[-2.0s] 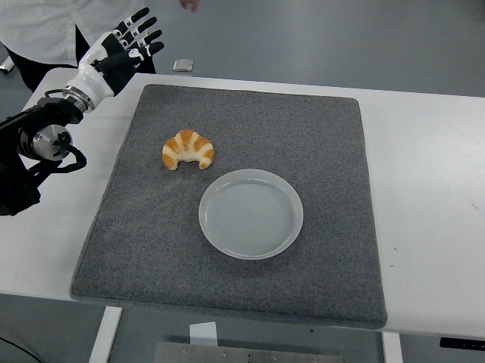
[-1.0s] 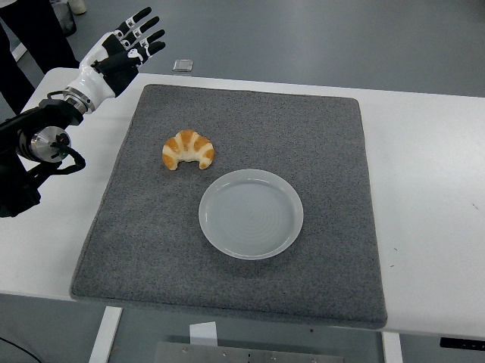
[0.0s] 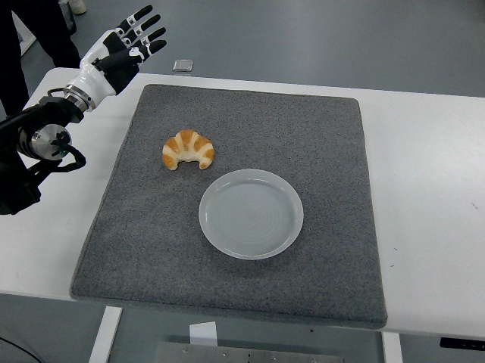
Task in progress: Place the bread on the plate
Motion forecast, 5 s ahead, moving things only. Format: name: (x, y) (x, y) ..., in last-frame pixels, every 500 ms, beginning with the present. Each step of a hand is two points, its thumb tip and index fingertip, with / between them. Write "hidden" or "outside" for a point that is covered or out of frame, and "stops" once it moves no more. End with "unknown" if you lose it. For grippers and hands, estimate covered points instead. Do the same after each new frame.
croissant bread: (188, 148) (188, 148) (188, 148) (188, 148) (188, 148) (188, 148) (188, 148) (188, 147) (189, 148) (191, 142) (192, 135)
black and white robot hand: (166, 42)/(152, 6) outside (202, 61)/(208, 5) (187, 110)/(202, 53) (189, 154)/(208, 99) (195, 161)/(210, 109) (195, 166)/(208, 115) (199, 161)/(211, 119) (200, 162)/(211, 126) (202, 151)/(210, 129) (203, 144)/(211, 123)

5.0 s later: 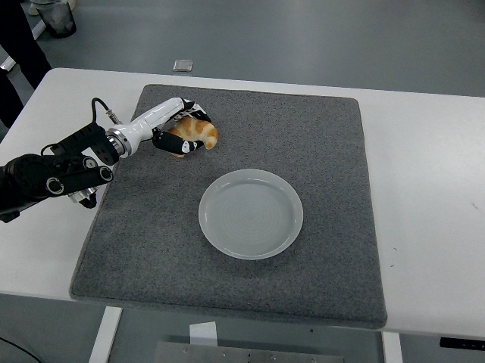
croissant bread: (192, 135) (150, 80) (162, 2) (262, 5) (288, 92) (262, 186) (249, 200) stops
black and white robot hand: (203, 144)/(211, 123) (162, 89)/(170, 65) (180, 1)/(186, 1) (277, 17)/(298, 1) (297, 109)/(324, 88) (270, 199)/(294, 183) (257, 213)/(279, 198) (255, 217)/(275, 201) (255, 217)/(274, 200) (255, 216)/(275, 194) (251, 221)/(281, 181)

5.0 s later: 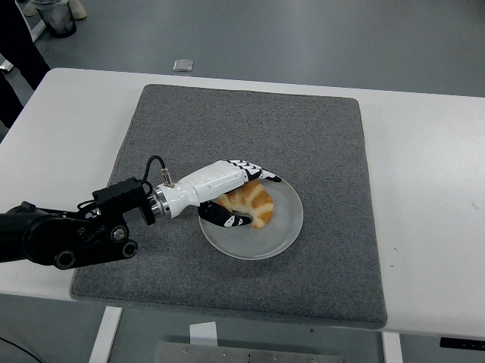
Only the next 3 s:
black and white robot hand: (251, 221)/(281, 181) (254, 206)/(286, 151) (253, 131)/(269, 68) (215, 31)/(205, 1) (169, 2)/(150, 0) (165, 9)/(146, 0) (165, 13)/(146, 0)

